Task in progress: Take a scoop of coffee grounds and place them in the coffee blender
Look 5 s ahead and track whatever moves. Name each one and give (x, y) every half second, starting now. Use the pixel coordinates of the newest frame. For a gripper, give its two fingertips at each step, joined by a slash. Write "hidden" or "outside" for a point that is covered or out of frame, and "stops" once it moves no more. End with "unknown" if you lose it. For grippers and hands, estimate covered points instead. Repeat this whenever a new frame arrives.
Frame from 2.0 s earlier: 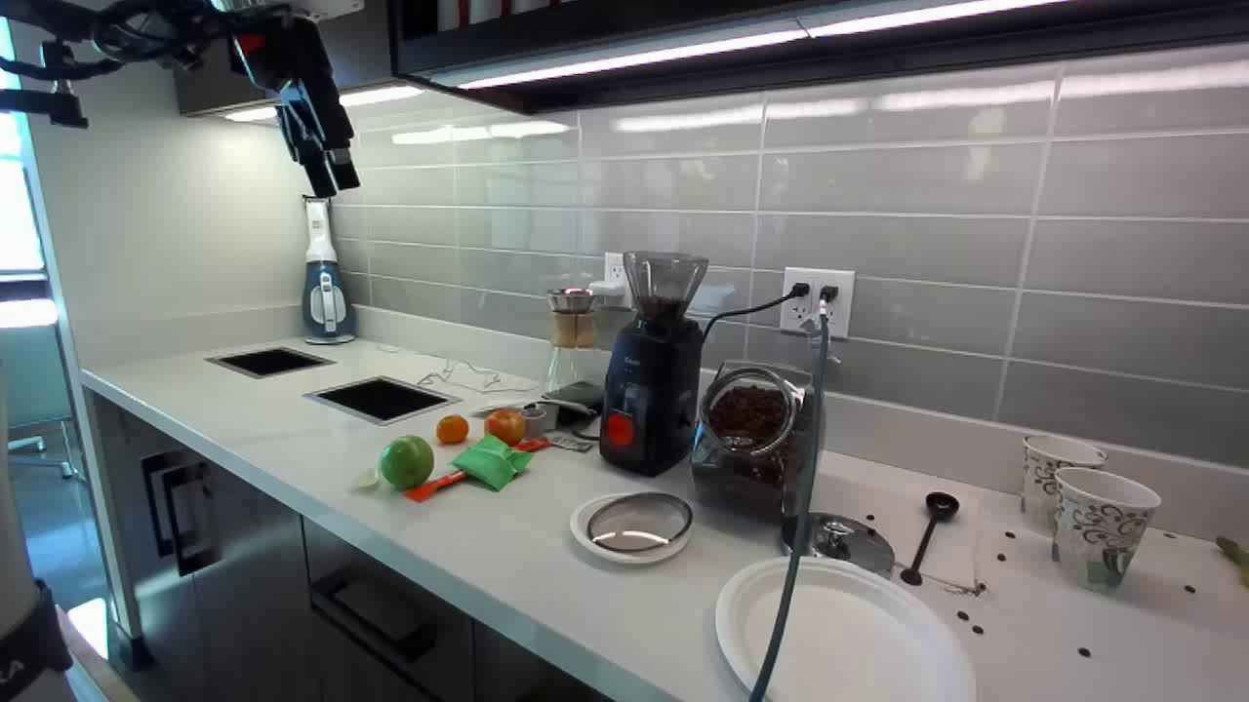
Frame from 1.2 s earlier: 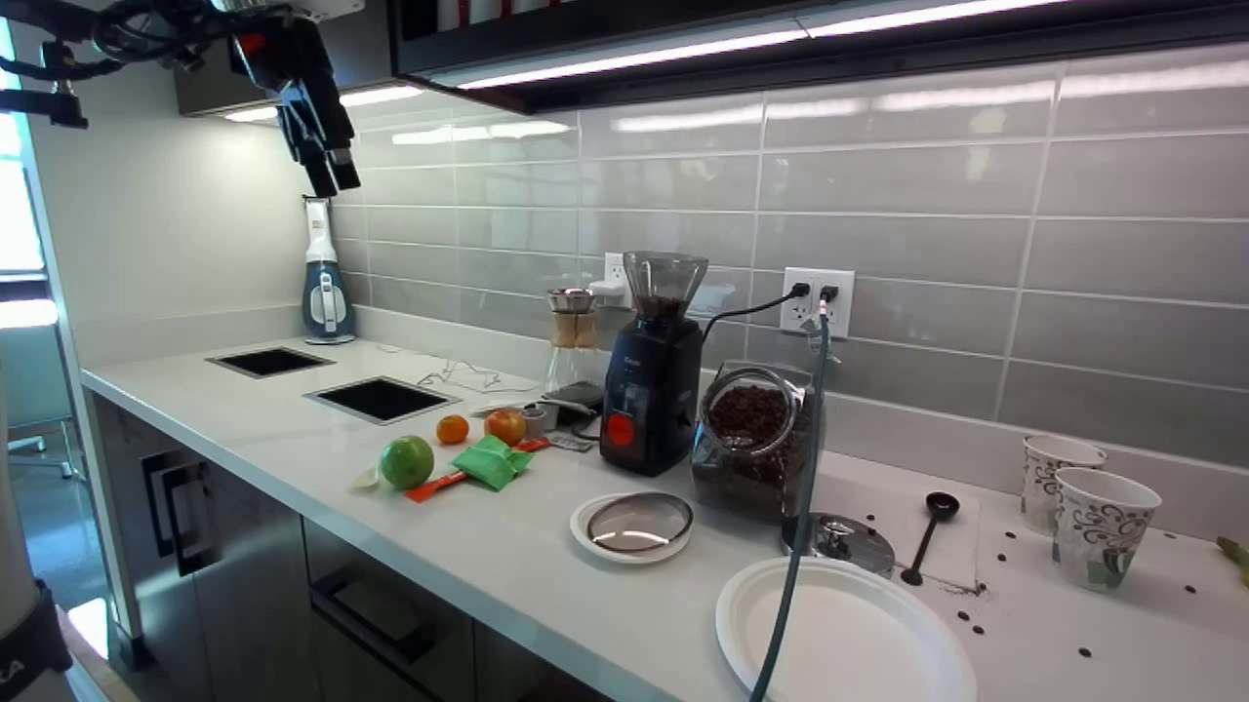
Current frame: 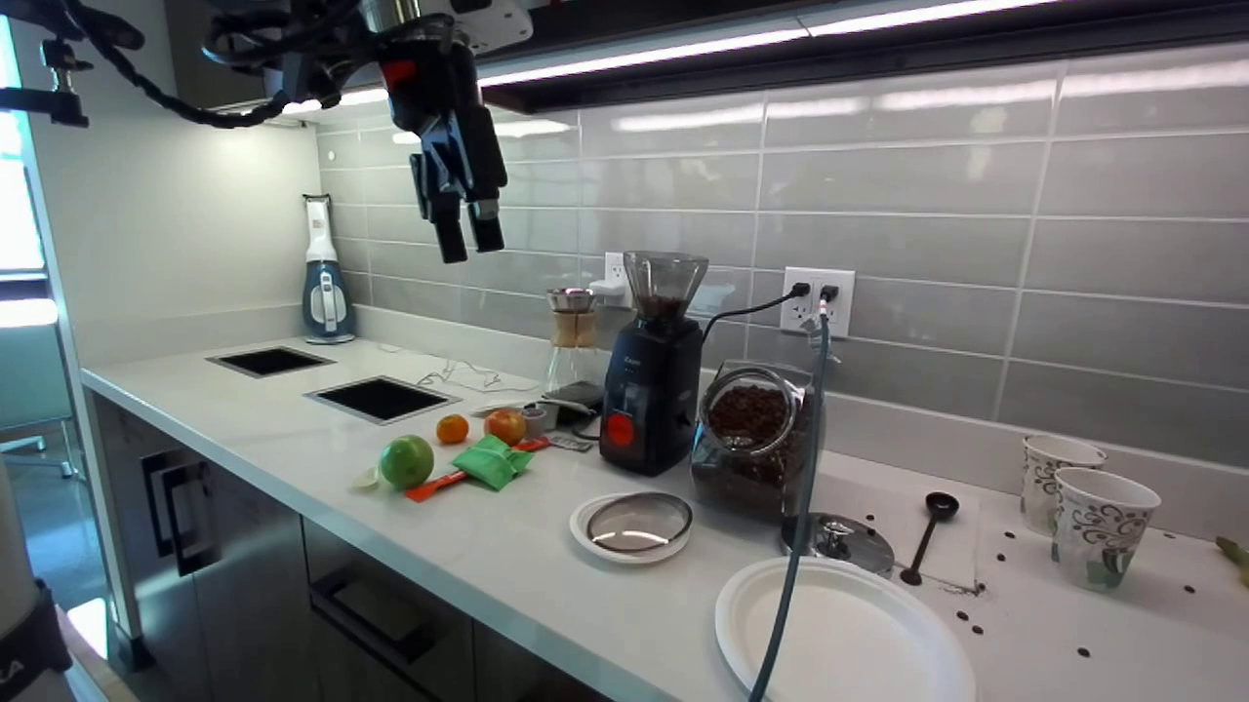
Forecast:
gripper: (493, 252)/(460, 264) (495, 250)/(462, 263) (651, 218)/(587, 258) (739, 272)/(665, 321) (746, 298)/(675, 348) (750, 312)/(683, 366) (745, 356)/(692, 414) (764, 383)/(714, 434) (772, 412)/(724, 458) (776, 426)/(736, 462) (775, 433)/(737, 468)

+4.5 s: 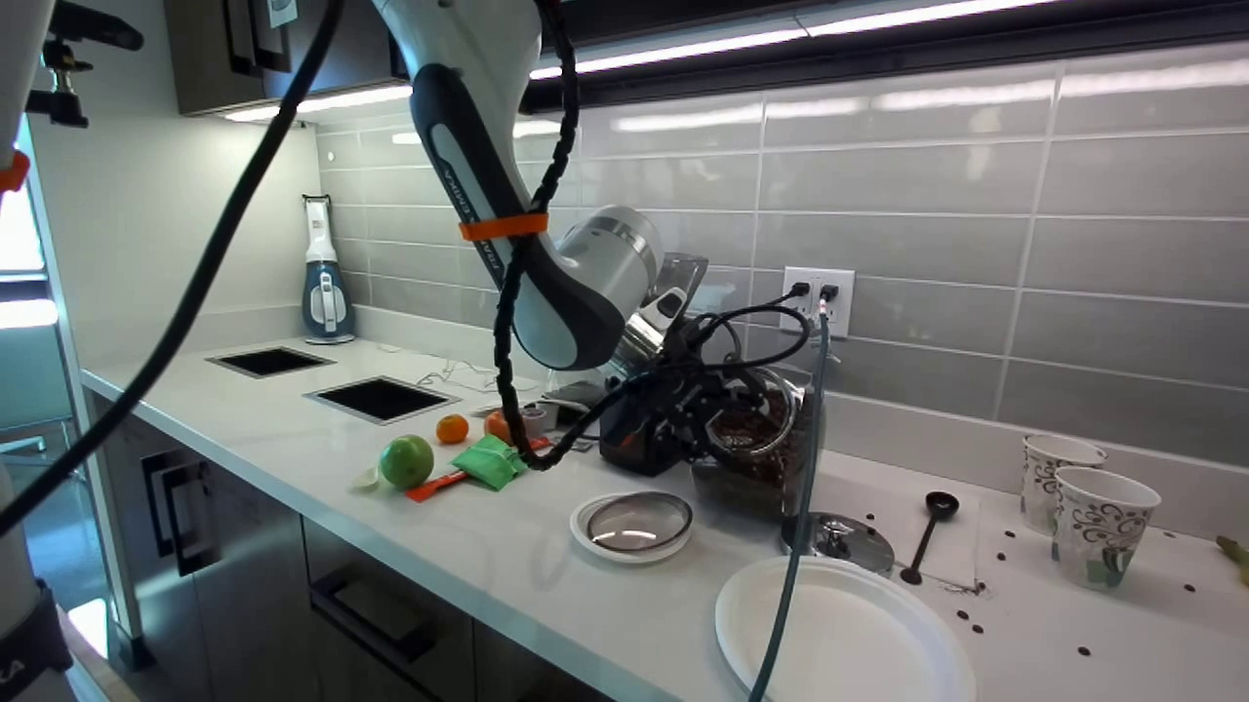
gripper: (775, 426)/(737, 462) (775, 432)/(736, 468) (765, 434)/(728, 469) (763, 436)/(724, 471) (764, 437)/(735, 464) (751, 451)/(745, 457) (749, 444)/(745, 448) (746, 429)/(744, 431) (747, 433)/(745, 435) (739, 436)/(736, 437) (754, 440)/(752, 441)

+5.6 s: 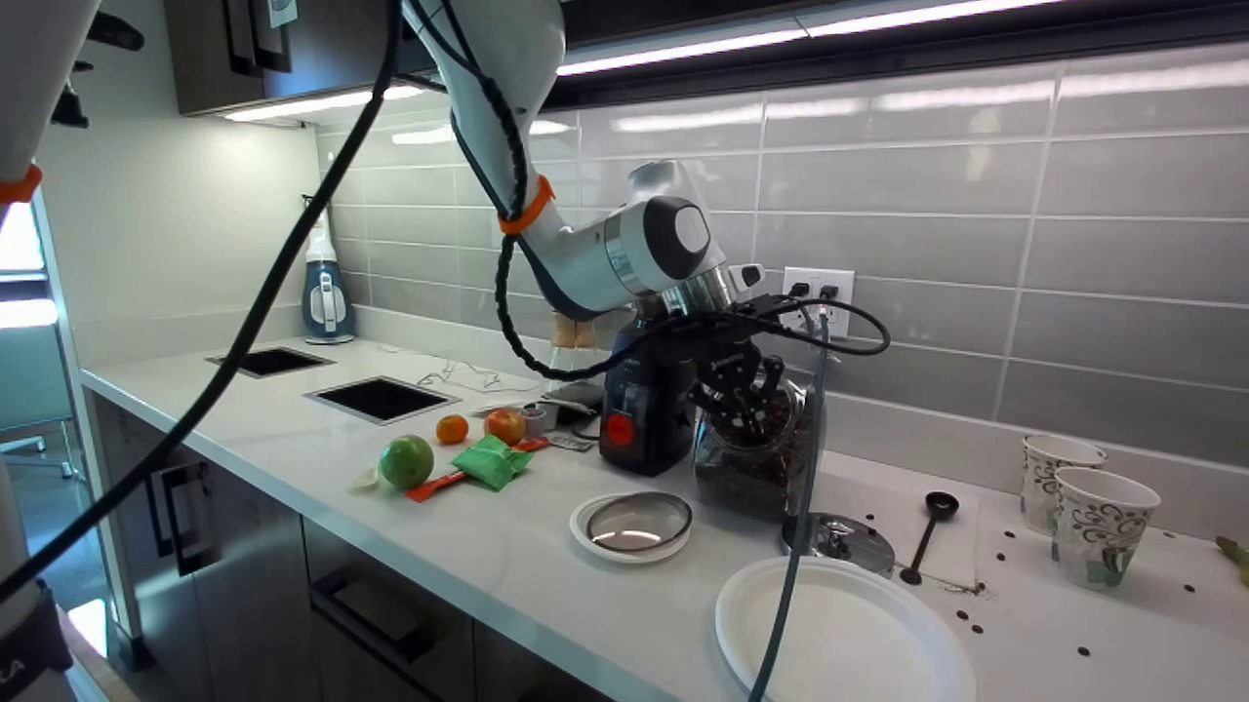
small metal scoop: (753, 429) (753, 427) (746, 423) (736, 427) (740, 427) (745, 427) (747, 427) (746, 426) (737, 422) (722, 415) (715, 412)
gripper: (759, 436)/(756, 437) (756, 427)/(754, 428) (743, 432)/(741, 434) (737, 436)/(735, 437) (739, 439)/(736, 440) (744, 442)/(742, 443) (753, 442)/(751, 443) (752, 438)/(750, 440) (742, 426)/(740, 428) (724, 420)/(722, 422) (706, 417)/(704, 419)

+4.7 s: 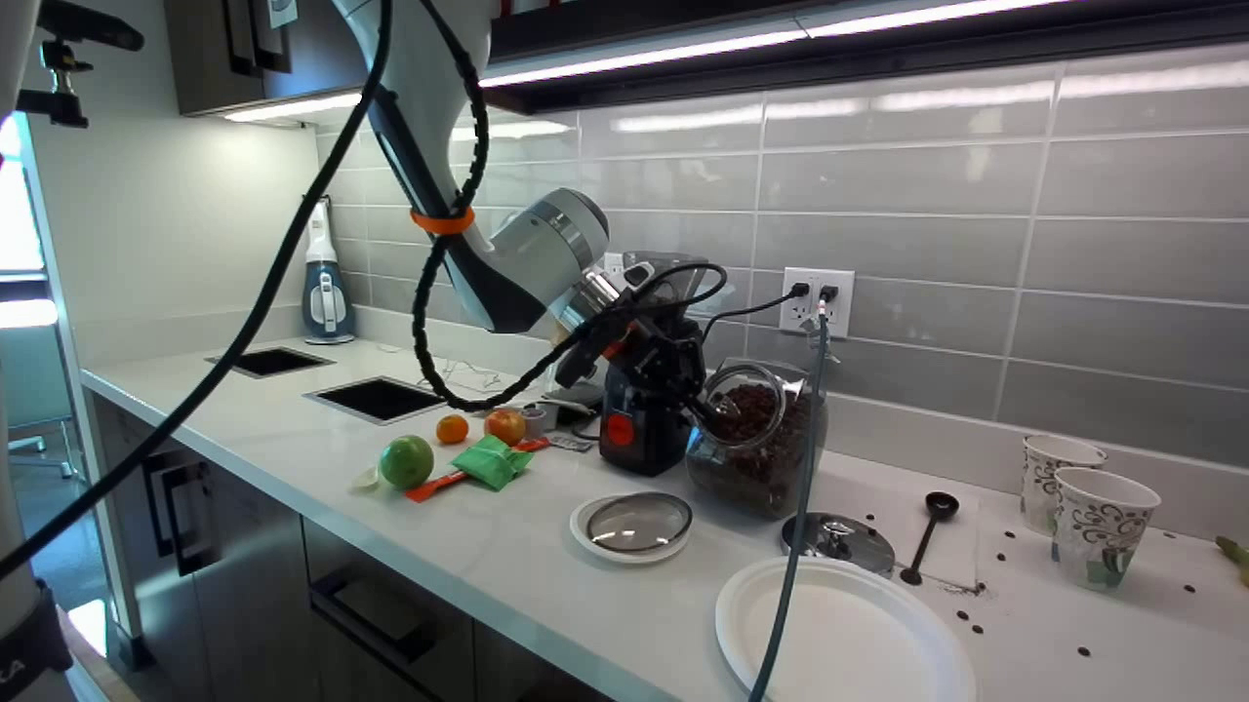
small metal scoop: (718, 413) (714, 411) (709, 411) (685, 370) (678, 314) (680, 281) (677, 252) (665, 238) stops
gripper: (716, 416)/(714, 418) (706, 419)/(704, 421) (697, 418)/(695, 420) (674, 374)/(672, 377) (670, 311)/(669, 314) (679, 274)/(678, 277) (678, 238)/(677, 241) (670, 229)/(669, 232) stops

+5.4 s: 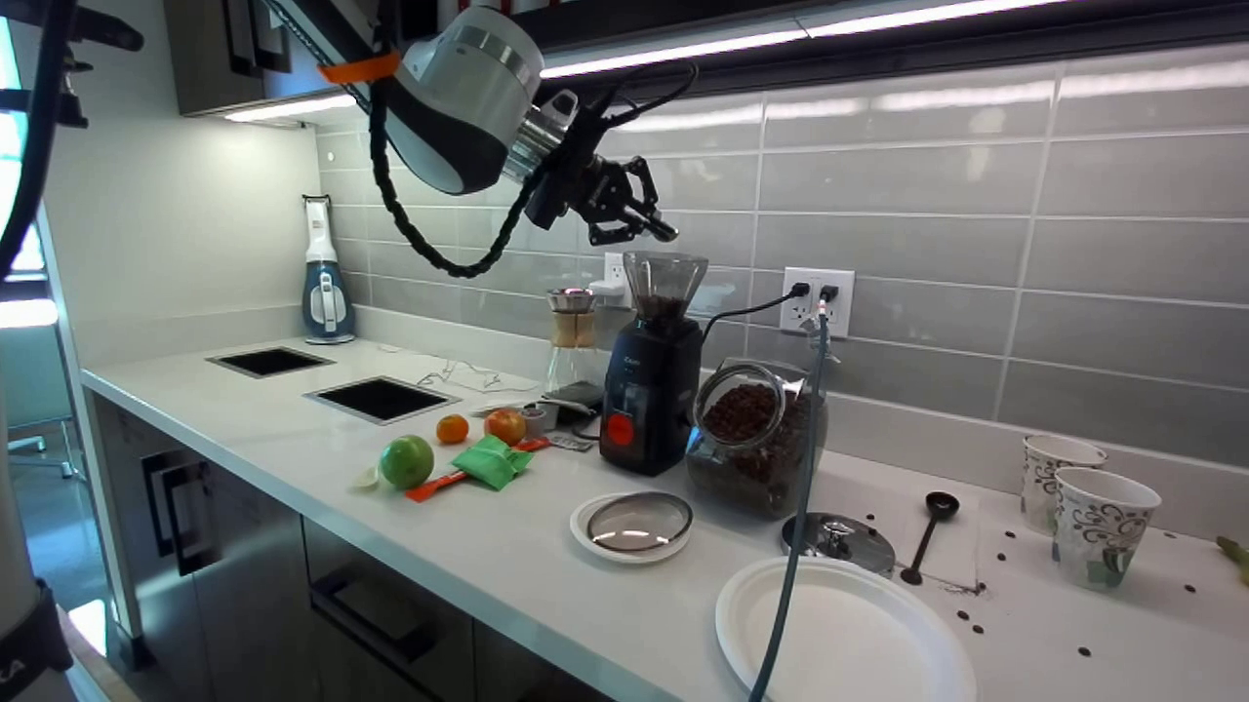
gripper: (670, 231)/(669, 233) (668, 241)/(667, 243) (664, 246)/(662, 248) (662, 250)/(660, 251) (647, 247)/(645, 248) (646, 237)/(644, 238) (639, 237)/(637, 237) (638, 232)/(636, 232) (636, 224)/(633, 224) (627, 225)/(625, 224) (617, 223)/(614, 222)

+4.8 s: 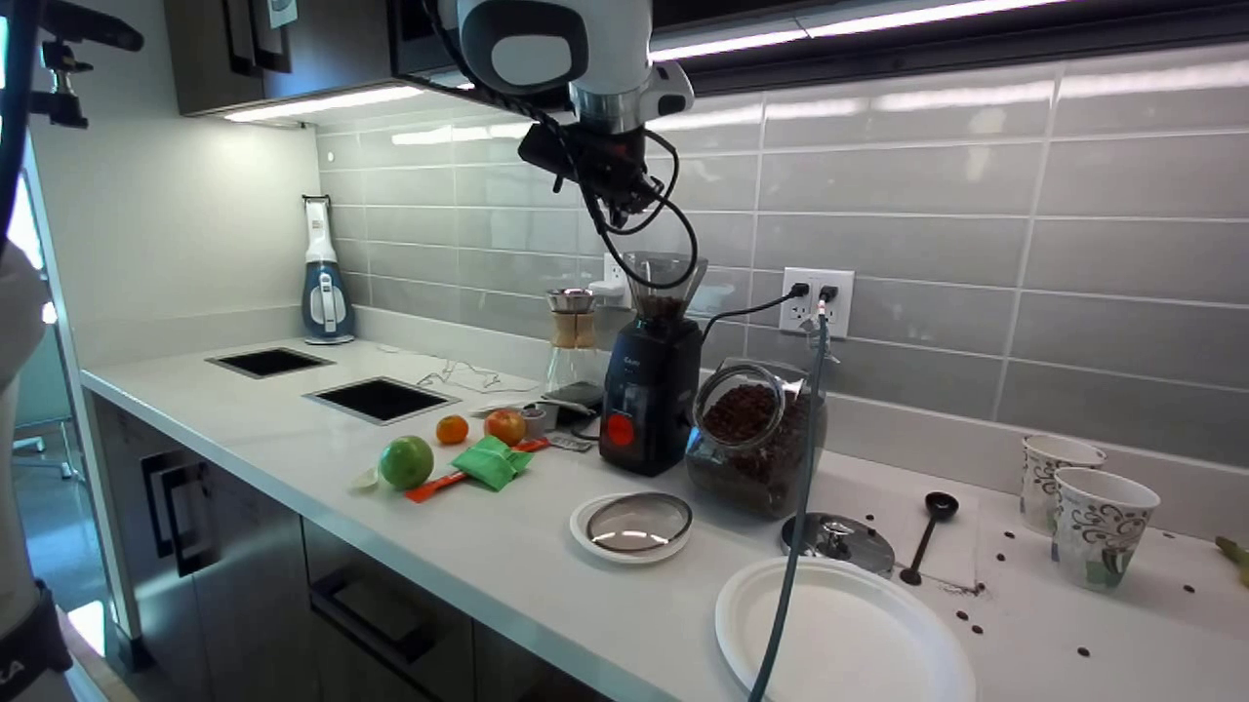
small metal scoop: hidden hidden hidden (568, 294) (563, 313) (553, 349) (611, 365) (667, 368) (699, 375) (713, 390) (725, 404)
gripper: (620, 225)/(618, 224) (611, 223)/(609, 222) (602, 232)/(599, 231) (583, 267)/(581, 266) (558, 309)/(556, 309) (561, 345)/(557, 345) (603, 348)/(599, 349) (674, 346)/(671, 348) (706, 358)/(703, 360) (720, 382)/(717, 384) (731, 401)/(729, 403)

